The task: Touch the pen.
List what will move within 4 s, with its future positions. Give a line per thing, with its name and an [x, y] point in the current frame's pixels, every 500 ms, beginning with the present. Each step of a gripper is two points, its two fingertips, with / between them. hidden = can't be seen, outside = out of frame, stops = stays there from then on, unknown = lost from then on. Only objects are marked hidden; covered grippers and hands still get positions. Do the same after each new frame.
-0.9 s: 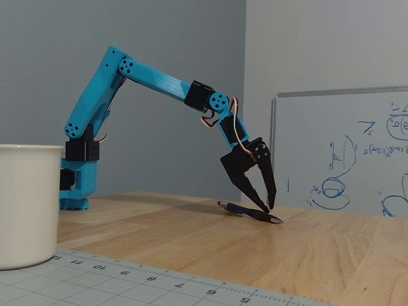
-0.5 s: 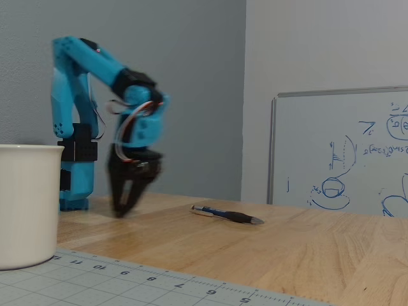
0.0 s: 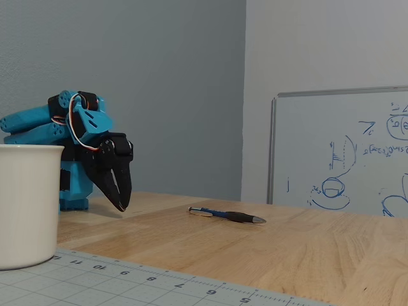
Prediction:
gripper: [125, 211]/[125, 211] [125, 211]/[125, 211] [126, 211]/[126, 211] [152, 186]/[152, 186] [222, 181]/[222, 181] [247, 207]/[247, 206] [249, 210]/[249, 210] stops

